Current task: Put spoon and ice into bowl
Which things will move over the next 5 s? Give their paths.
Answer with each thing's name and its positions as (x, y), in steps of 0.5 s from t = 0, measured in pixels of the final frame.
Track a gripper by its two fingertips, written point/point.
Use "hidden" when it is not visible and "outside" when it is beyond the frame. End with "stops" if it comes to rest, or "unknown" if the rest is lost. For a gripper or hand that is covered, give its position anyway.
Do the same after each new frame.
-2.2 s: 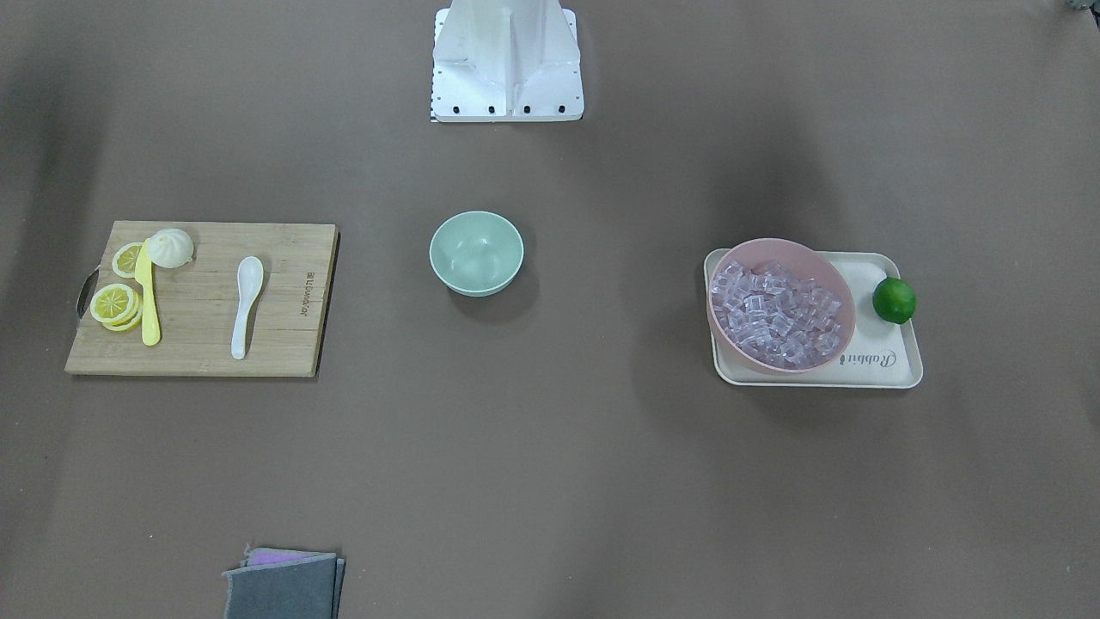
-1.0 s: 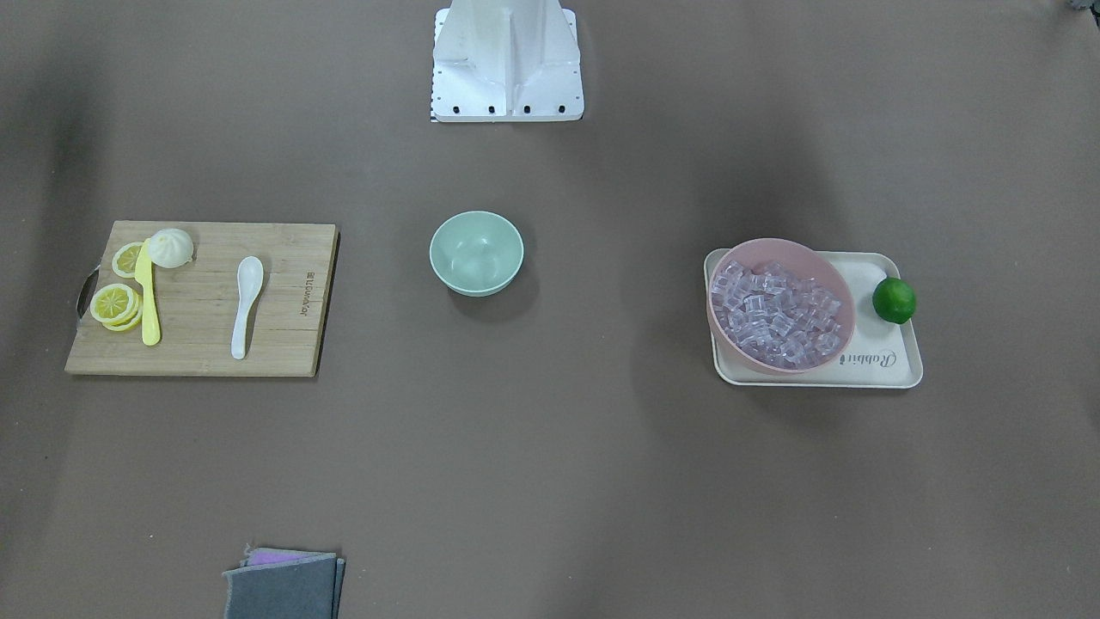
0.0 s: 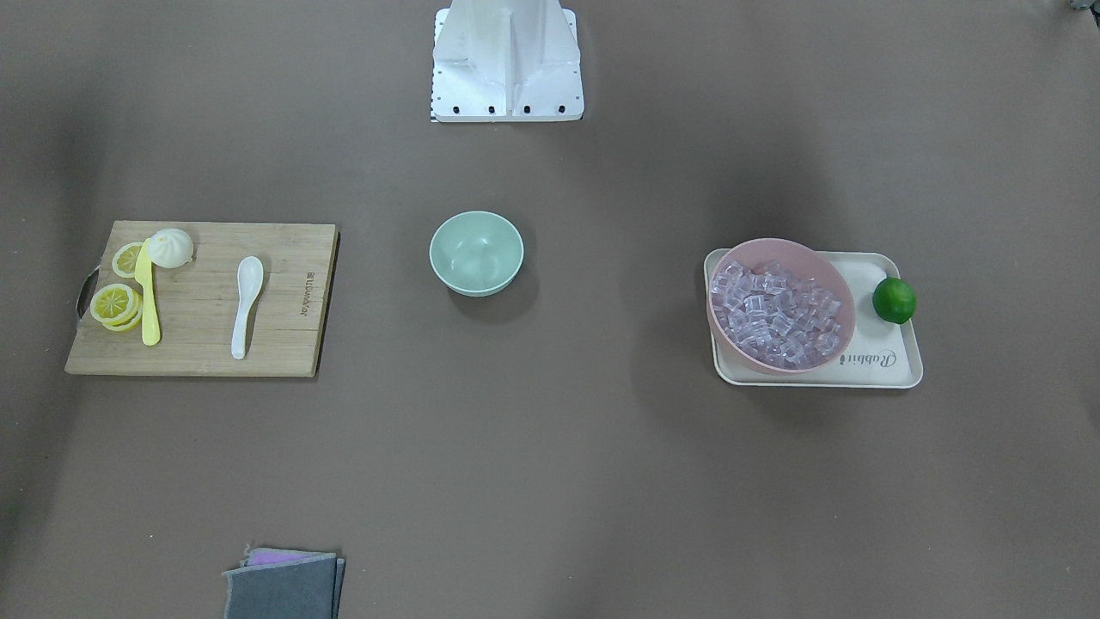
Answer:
clear ice cube: (758, 328) (758, 328) (758, 328) (758, 328) (758, 328) (758, 328) (758, 328) (758, 328) (757, 327) (756, 325) (679, 301)
robot's left gripper: outside outside (1088, 280)/(1019, 257) (920, 304)/(860, 287) (825, 321)/(764, 309) (797, 328)/(743, 318) (788, 332)/(741, 324) (781, 335)/(740, 327) (763, 336)/(744, 332) (762, 330)/(746, 327) (727, 312)/(711, 308)

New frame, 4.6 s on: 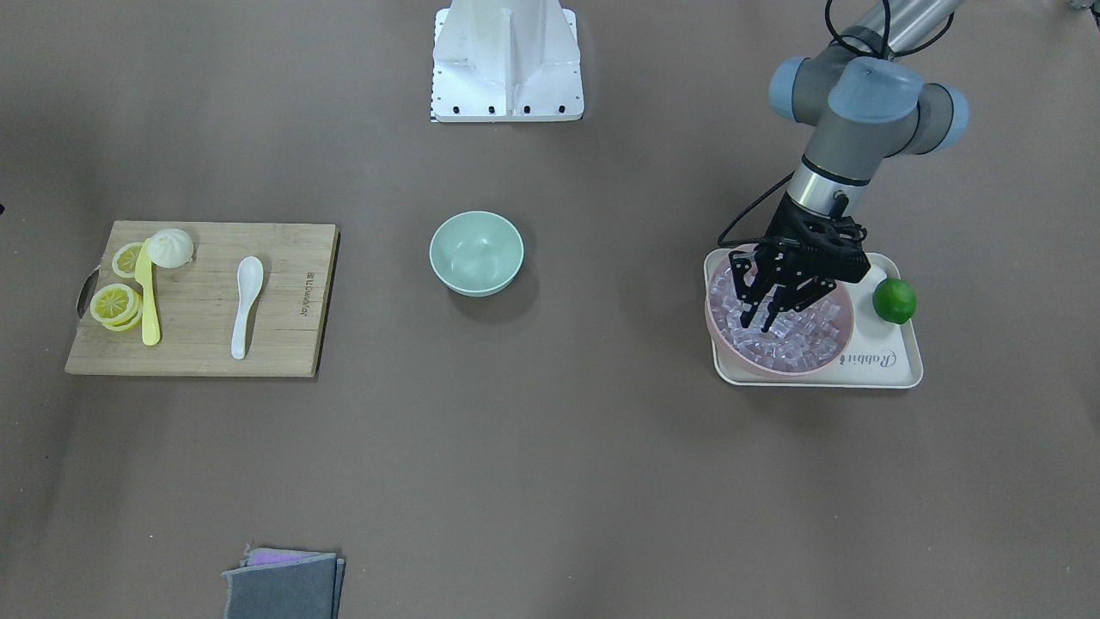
clear ice cube: (756, 325) (667, 298) (578, 271) (534, 261) (503, 257) (495, 259) (490, 263) stops
robot's left gripper: (760, 328)/(745, 325) (714, 309)/(699, 305) (587, 279)/(572, 274) (519, 268)/(504, 264) (503, 262)/(489, 259) (495, 259)/(473, 253) (497, 245)/(453, 230) (586, 262)/(540, 248) (827, 294)/(776, 280) outside/(1046, 285) outside
robot's right gripper: outside outside outside outside outside outside (0, 217)/outside (10, 220)/outside (82, 247)/(3, 255) (200, 296)/(127, 300) (254, 317)/(186, 320)

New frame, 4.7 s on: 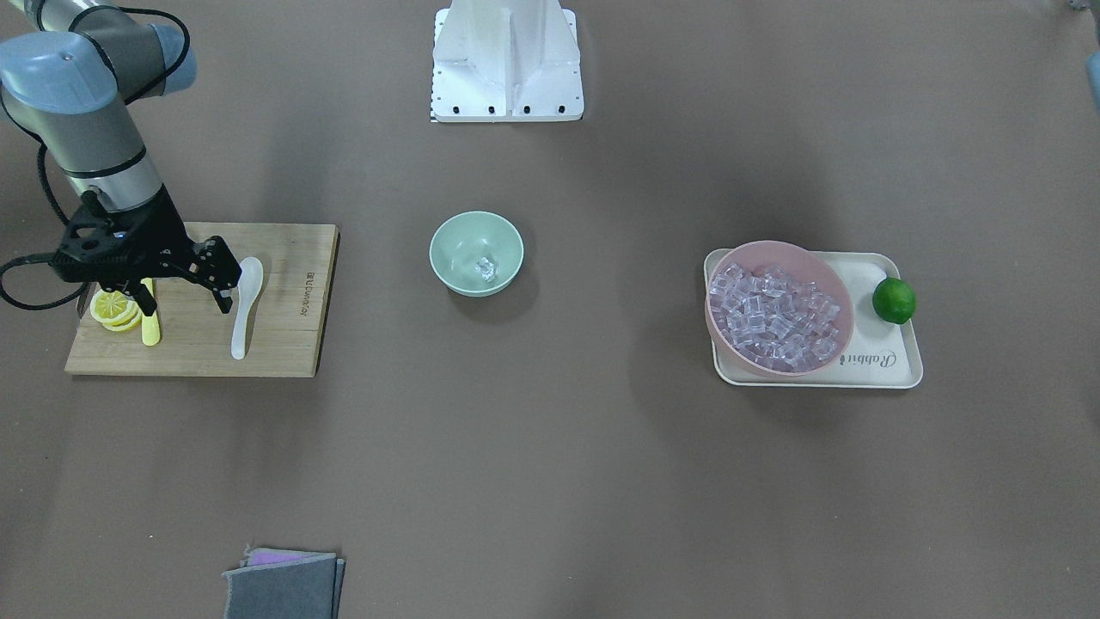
white spoon: (246, 303) (246, 303) (246, 303) (248, 303) (259, 300) (323, 282) (387, 263) (425, 253) (446, 248) (455, 261) (459, 267)
robot's right gripper: (230, 310)/(159, 313) (262, 323)/(197, 327) (266, 332)/(211, 334) (258, 334)/(236, 334) (261, 330)/(249, 330) (297, 326)/(285, 325) (374, 302)/(364, 297) (431, 269)/(422, 263) (442, 276)/(433, 270) (453, 282)/(435, 271) (464, 286)/(410, 259)

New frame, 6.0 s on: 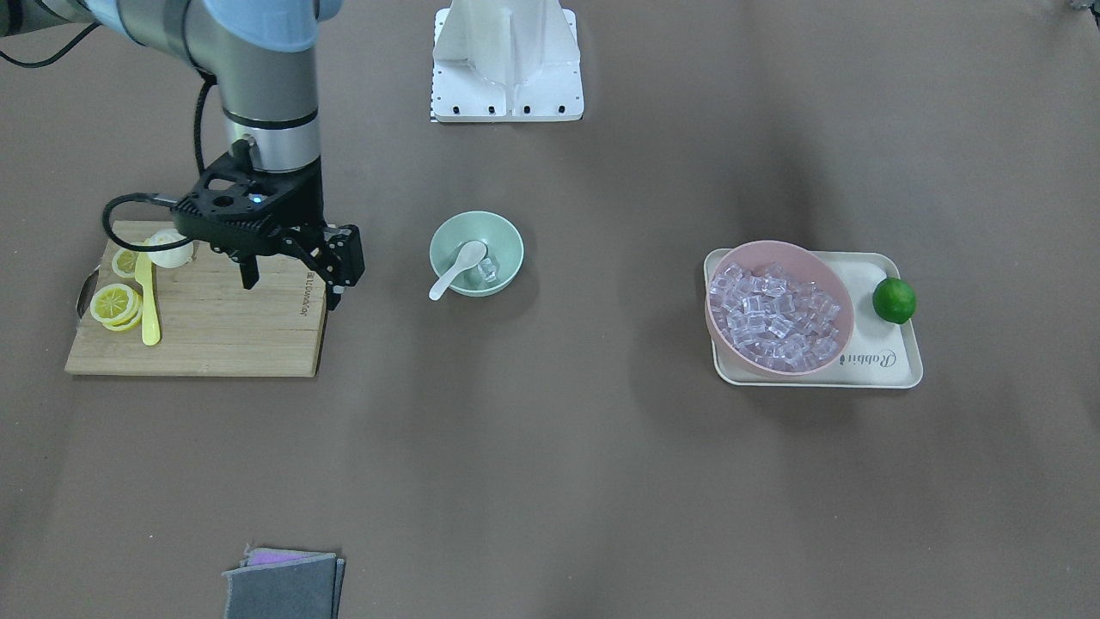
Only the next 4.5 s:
robot's right gripper: (340, 306)/(264, 287) (174, 306)/(81, 303) outside outside outside outside outside outside outside outside

